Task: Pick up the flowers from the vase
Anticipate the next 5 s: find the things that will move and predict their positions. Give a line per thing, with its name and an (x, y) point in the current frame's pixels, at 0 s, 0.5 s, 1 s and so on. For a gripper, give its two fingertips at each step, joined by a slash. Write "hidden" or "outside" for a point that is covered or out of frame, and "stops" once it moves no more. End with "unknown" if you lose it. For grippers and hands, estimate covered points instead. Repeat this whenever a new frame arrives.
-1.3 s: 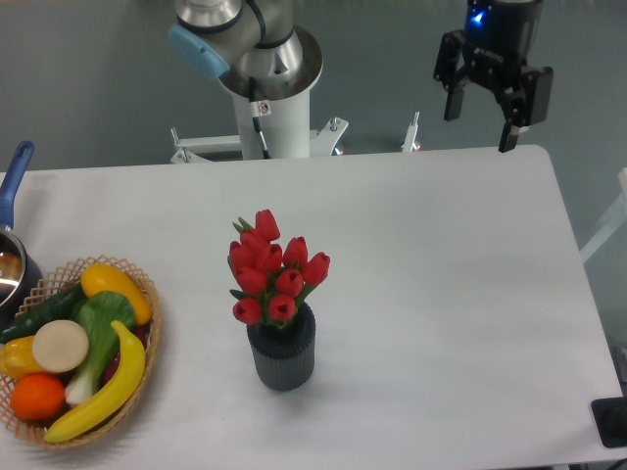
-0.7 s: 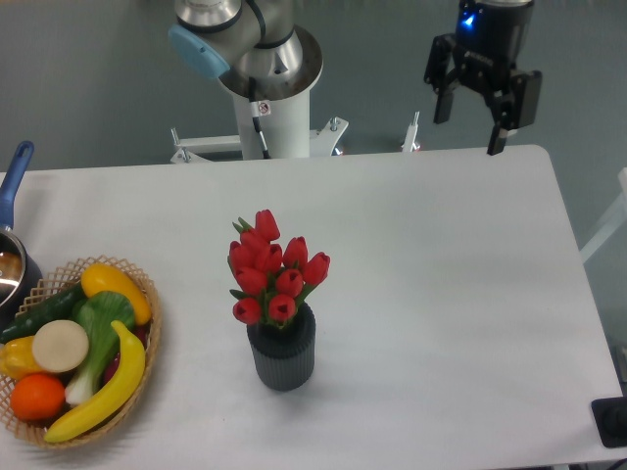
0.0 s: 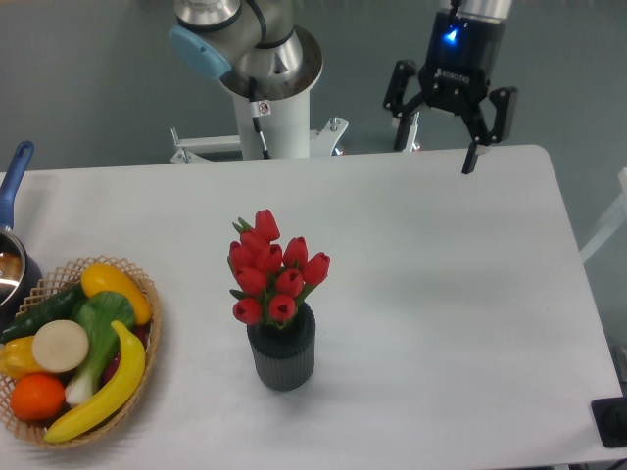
red tulip bouquet: (275, 278) (275, 278) (275, 278) (275, 278) (275, 278) (275, 278) (275, 278) (275, 278) (274, 280) (266, 285) (265, 287)
gripper: (464, 170)/(402, 148) (462, 176)/(390, 161) (434, 197)/(368, 179) (431, 214)/(374, 193) (360, 284)/(318, 248) (326, 296)/(285, 256) (317, 301)/(277, 259) (304, 309)/(265, 266) (297, 320)/(260, 276) (288, 328)/(252, 283) (285, 331)/(251, 287)

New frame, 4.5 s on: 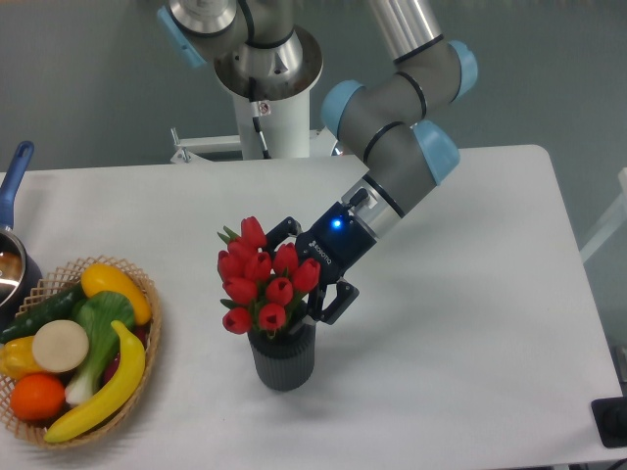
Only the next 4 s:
red tulip bouquet: (266, 285) (265, 287) (263, 288) (258, 289) (256, 288) (260, 280) (264, 263) (272, 238) (278, 217)
gripper: (288, 328)/(252, 283) (285, 331)/(251, 287) (278, 335)/(245, 291) (268, 331)/(245, 299) (263, 325)/(246, 301) (272, 320)/(252, 296) (273, 303)/(250, 278) (265, 276)/(240, 250) (294, 254)/(262, 226)

